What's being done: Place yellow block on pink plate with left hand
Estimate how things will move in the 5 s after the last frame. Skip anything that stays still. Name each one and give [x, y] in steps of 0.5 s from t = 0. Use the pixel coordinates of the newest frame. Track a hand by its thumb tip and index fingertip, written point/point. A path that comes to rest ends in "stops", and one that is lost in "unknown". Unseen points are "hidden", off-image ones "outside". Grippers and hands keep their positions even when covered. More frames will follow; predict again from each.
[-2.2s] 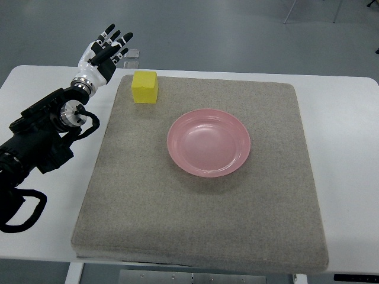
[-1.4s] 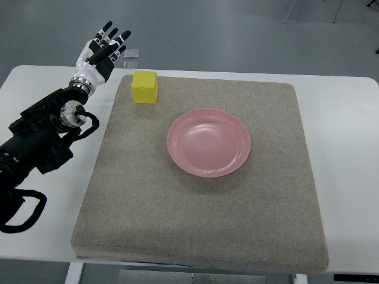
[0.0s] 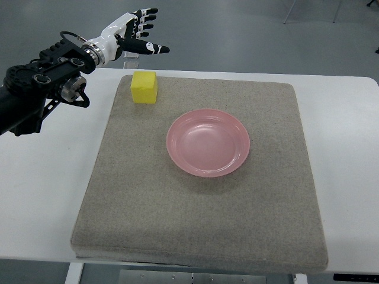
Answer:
yellow block: [144, 87] [144, 87] [144, 87] [145, 87] [146, 88] [147, 89] [147, 89] [147, 90] [149, 83] [162, 82] [179, 89]
left robot hand: [169, 50]/[157, 10] [153, 74]/[160, 32] [139, 89]/[154, 53] [135, 97]/[151, 64] [138, 101]/[153, 70] [140, 105]/[155, 76] [142, 101]/[155, 78] [143, 96]/[154, 79] [147, 86]/[154, 74] [162, 85]/[167, 76] [180, 91]/[184, 84]

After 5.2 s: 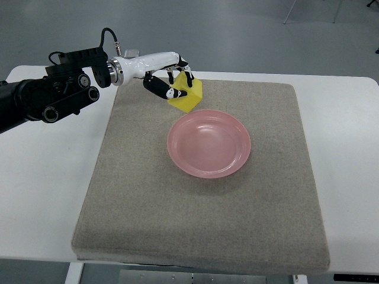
yellow block: [185, 92] [195, 110] [206, 129] [210, 136] [212, 134] stops
left robot hand: [187, 93]/[191, 86] [196, 112]/[201, 105] [206, 131]/[210, 124] [203, 134]/[211, 120] [191, 126]/[204, 99] [179, 117]/[198, 79] [158, 95]/[168, 52] [142, 63]/[132, 29] [138, 45]/[121, 23] [135, 41]/[119, 26] [130, 41]/[115, 32]

